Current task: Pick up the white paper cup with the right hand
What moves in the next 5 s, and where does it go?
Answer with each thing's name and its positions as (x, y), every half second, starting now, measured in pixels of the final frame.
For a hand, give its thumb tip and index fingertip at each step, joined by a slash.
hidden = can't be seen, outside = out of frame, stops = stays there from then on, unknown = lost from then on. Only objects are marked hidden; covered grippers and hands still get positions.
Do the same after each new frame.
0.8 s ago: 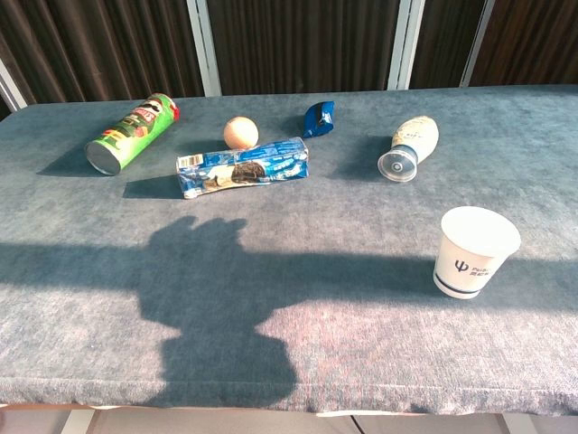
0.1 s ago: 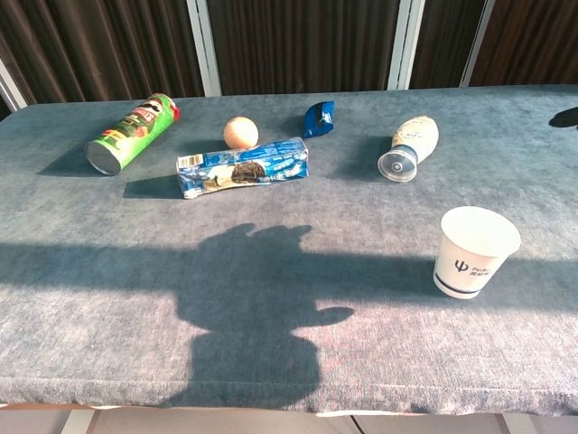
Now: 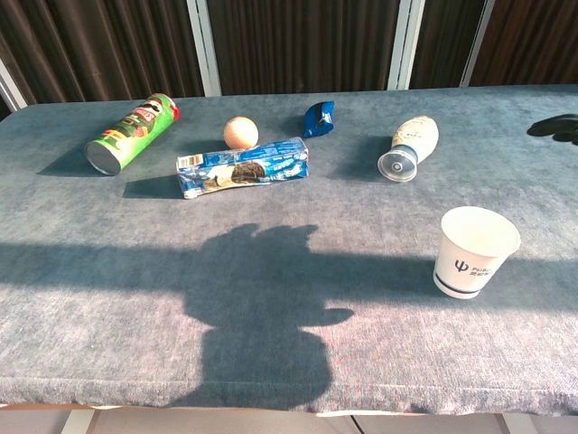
white paper cup: (473, 251) (473, 251) (473, 251) (475, 245) (493, 215) (507, 208) (504, 225) (476, 239) (479, 241) (477, 219) (488, 192)
five-fingered robot hand: (576, 254)/(528, 132) (508, 275)/(452, 160) (479, 287)/(430, 196) (465, 272)/(432, 216) (484, 242)/(455, 201) (505, 239)/(461, 197) (516, 254)/(453, 203) (519, 267)/(444, 187) (512, 262)/(466, 211) (503, 234)/(468, 195) (514, 181)/(480, 165)

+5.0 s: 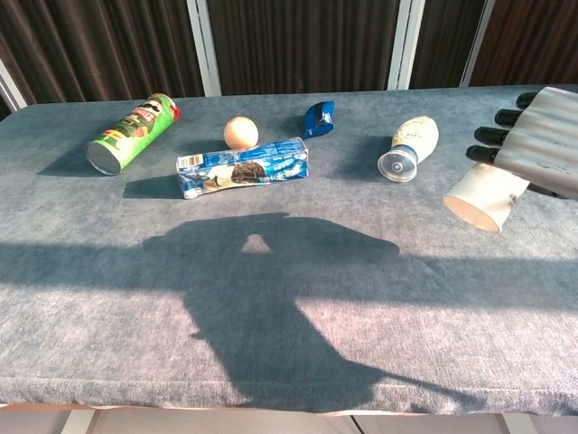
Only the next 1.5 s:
white paper cup: (488, 192) (495, 186) (476, 218) (477, 230)
five-fingered robot hand: (514, 181)/(480, 165) (515, 181)/(478, 177) (493, 214)/(454, 210) (497, 227)/(423, 187)

